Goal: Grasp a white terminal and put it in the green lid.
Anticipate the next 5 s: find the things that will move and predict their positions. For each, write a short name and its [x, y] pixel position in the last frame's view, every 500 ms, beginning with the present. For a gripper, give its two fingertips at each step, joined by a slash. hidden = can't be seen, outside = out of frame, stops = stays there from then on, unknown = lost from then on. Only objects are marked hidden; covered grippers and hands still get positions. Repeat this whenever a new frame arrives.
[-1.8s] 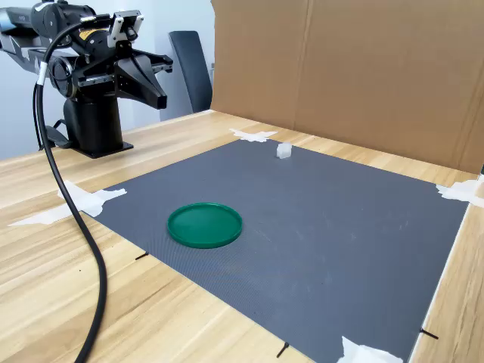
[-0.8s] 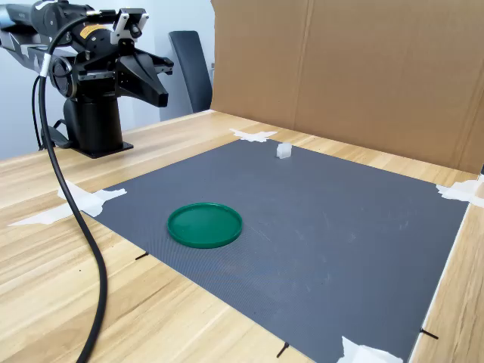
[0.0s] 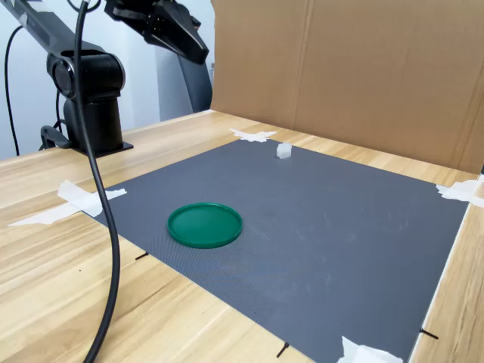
black robot gripper: [203, 58]/[205, 56] [204, 51]/[206, 49] [213, 41]/[211, 42] [240, 23]/[238, 24] [243, 38]/[240, 39] [248, 51]/[242, 52] [256, 64]/[245, 65] [276, 73]/[261, 72] [295, 91]/[277, 87] [306, 106]/[285, 101] [289, 121]/[268, 116]

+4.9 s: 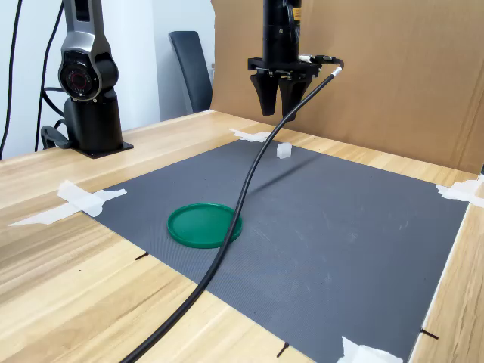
white terminal: [284, 150] [284, 150] [284, 150] [284, 150] [289, 136] [302, 105] [292, 87] [228, 129] [210, 189] [207, 206] [207, 210]
black robot gripper: [289, 119]/[268, 114] [292, 132]/[272, 125] [293, 148]/[273, 140] [289, 155]/[274, 149] [292, 141]/[282, 138] [303, 109]/[295, 107] [289, 94]/[283, 92] [223, 137]/[223, 132] [205, 197]/[205, 192] [207, 212]/[205, 204] [246, 167]/[239, 160]

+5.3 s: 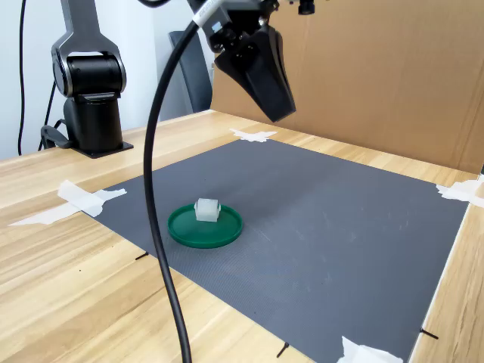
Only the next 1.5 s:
black robot gripper: [284, 116]/[276, 111] outside outside [182, 31]/[179, 30]

